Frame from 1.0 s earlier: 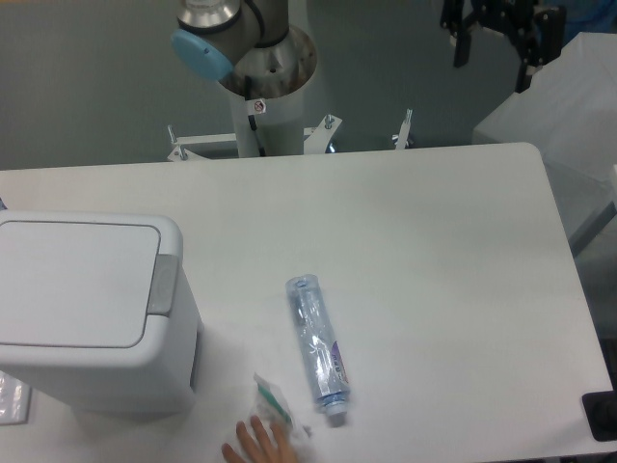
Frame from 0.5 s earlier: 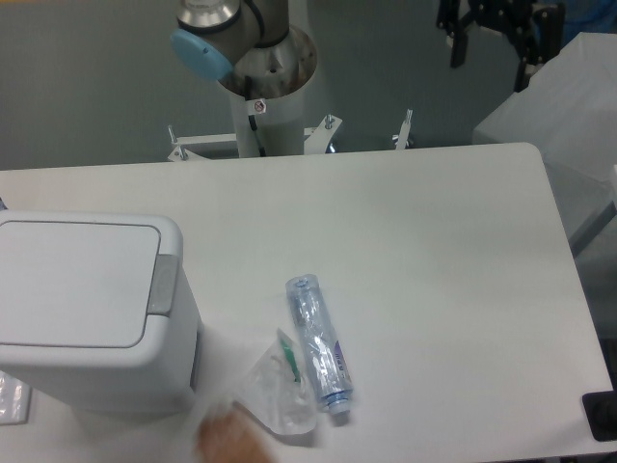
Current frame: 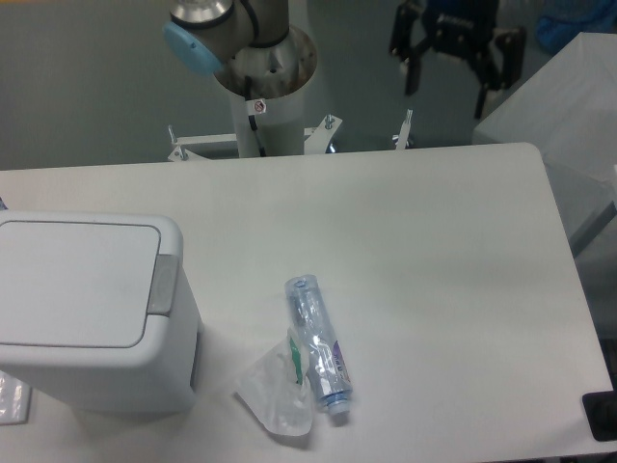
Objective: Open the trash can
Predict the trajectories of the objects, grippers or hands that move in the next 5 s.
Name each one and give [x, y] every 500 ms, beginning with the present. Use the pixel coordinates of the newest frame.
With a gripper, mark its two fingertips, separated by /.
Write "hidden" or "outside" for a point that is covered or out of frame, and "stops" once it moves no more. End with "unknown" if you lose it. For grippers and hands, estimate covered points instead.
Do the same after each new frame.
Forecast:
gripper: [484, 107]/[420, 86] [420, 183]/[346, 172] [352, 241]/[275, 240] [303, 268]/[224, 270] [261, 283]/[182, 283] [244, 289]/[166, 288] [243, 295]/[165, 293] [244, 297]/[166, 295] stops

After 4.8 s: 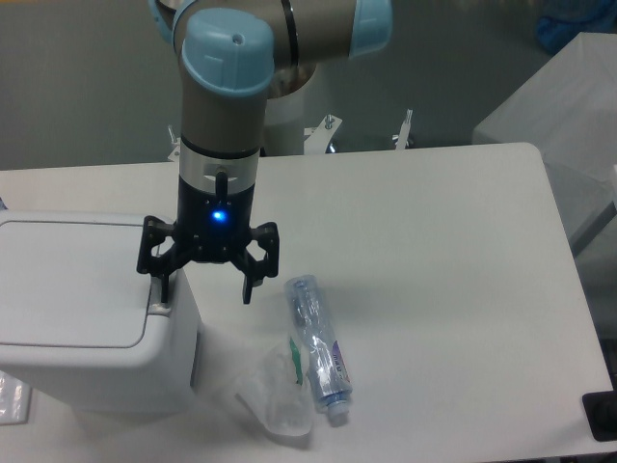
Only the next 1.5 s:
white trash can lid: [73, 284] [73, 284] [73, 284] [35, 255]

